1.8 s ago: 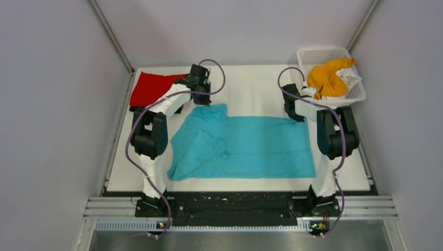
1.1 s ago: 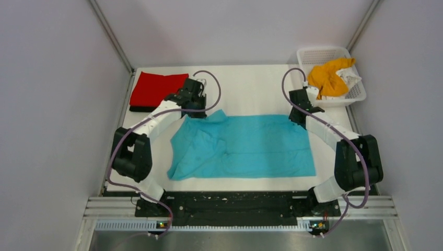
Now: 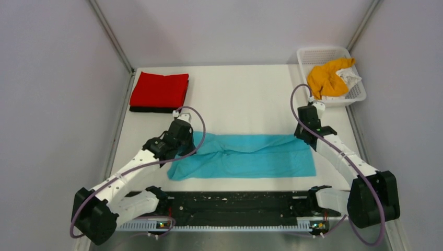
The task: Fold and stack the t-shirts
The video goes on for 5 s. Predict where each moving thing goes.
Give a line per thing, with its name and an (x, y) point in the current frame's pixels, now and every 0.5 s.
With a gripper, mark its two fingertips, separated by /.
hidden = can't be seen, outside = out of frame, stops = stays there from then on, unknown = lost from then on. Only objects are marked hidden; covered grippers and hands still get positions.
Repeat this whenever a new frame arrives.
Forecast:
turquoise t-shirt: (242, 156) (242, 156) (242, 156) (242, 157) (242, 157) (243, 154) (252, 136) (248, 131) (244, 132) stops
robot's left gripper: (195, 149)/(195, 149) (191, 167)/(208, 164) (209, 149)/(227, 147) (218, 165)/(237, 166) (205, 149)/(223, 145) (198, 150)/(213, 141) (217, 105)/(231, 98) (244, 79)/(250, 68) (242, 79)/(249, 68) (229, 84)/(244, 78) (213, 179)/(232, 177)
robot's right gripper: (301, 132)/(302, 133) (297, 141)/(317, 151) (292, 141)/(311, 150) (288, 137)/(308, 144) (282, 138)/(301, 143) (292, 148)/(311, 158) (273, 138)/(290, 145) (240, 168)/(256, 169) (238, 167)/(255, 166) (253, 174)/(270, 175) (260, 187)/(271, 188)

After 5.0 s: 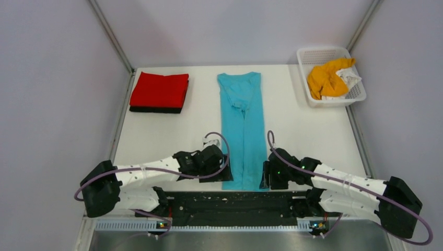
turquoise t-shirt: (244, 132) (244, 132) (244, 131) (244, 129) (244, 118) (243, 113) stops
robot's left gripper: (214, 180)/(232, 178) (223, 187)/(231, 186) (226, 189)/(228, 189) (228, 188)/(228, 188) (229, 139)/(229, 139) (226, 118)/(226, 118) (227, 117)/(227, 117) (215, 118)/(231, 112) (212, 143)/(228, 137) (220, 148)/(228, 144) (224, 146)/(226, 145)
robot's right gripper: (260, 187)/(270, 187) (264, 186)/(266, 186) (265, 187)/(266, 187) (266, 190)/(267, 190) (262, 144)/(262, 144) (259, 121)/(260, 121) (261, 117)/(261, 117) (252, 109)/(269, 114) (258, 139)/(275, 144) (261, 142)/(271, 146) (263, 144)/(268, 146)

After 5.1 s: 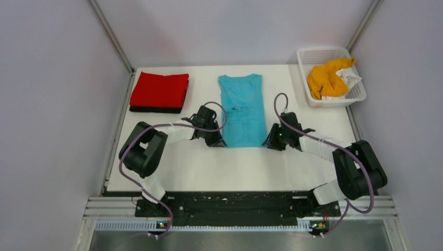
turquoise t-shirt: (243, 111) (243, 119) (242, 148) (242, 141) (243, 133) (242, 130) (242, 128) (242, 128) (243, 127) (243, 126) (227, 117)
robot's left gripper: (226, 146)/(226, 146) (222, 153)/(222, 153) (218, 181)/(218, 181) (219, 161)/(219, 161) (224, 121)/(224, 121) (223, 109)/(223, 109) (222, 107)/(228, 104) (215, 117)/(229, 112) (219, 125)/(233, 123) (231, 122)/(231, 122) (207, 110)/(207, 110)
robot's right gripper: (264, 144)/(267, 146) (266, 154)/(266, 155) (261, 184)/(261, 184) (264, 163)/(264, 163) (268, 128)/(269, 128) (267, 118)/(267, 118) (266, 112)/(270, 114) (266, 111)/(282, 119) (275, 119)/(292, 127) (280, 129)/(298, 137) (285, 127)/(304, 135)

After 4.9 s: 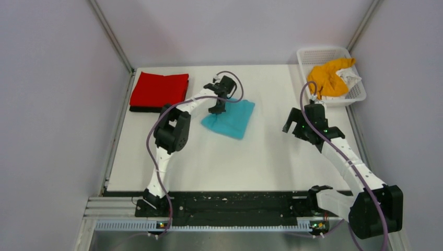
turquoise t-shirt: (229, 119) (208, 108) (186, 84) (188, 80) (186, 75) (184, 72) (174, 83) (165, 86) stops
robot's left gripper: (214, 113)/(214, 113) (191, 95)/(192, 95) (176, 75)/(177, 75) (180, 68)/(180, 68) (178, 63)/(178, 63) (175, 59)/(175, 59) (164, 68)/(164, 68) (150, 82)/(150, 82) (132, 82)/(150, 83) (134, 75)/(154, 67) (168, 140)/(185, 133)
robot's right gripper: (285, 127)/(304, 135) (285, 128)/(305, 136) (286, 128)/(305, 135) (286, 125)/(305, 132) (286, 126)/(305, 132) (286, 124)/(305, 131) (287, 124)/(307, 131) (287, 123)/(307, 130) (287, 125)/(307, 132) (292, 119)/(312, 127) (293, 133)/(313, 142)

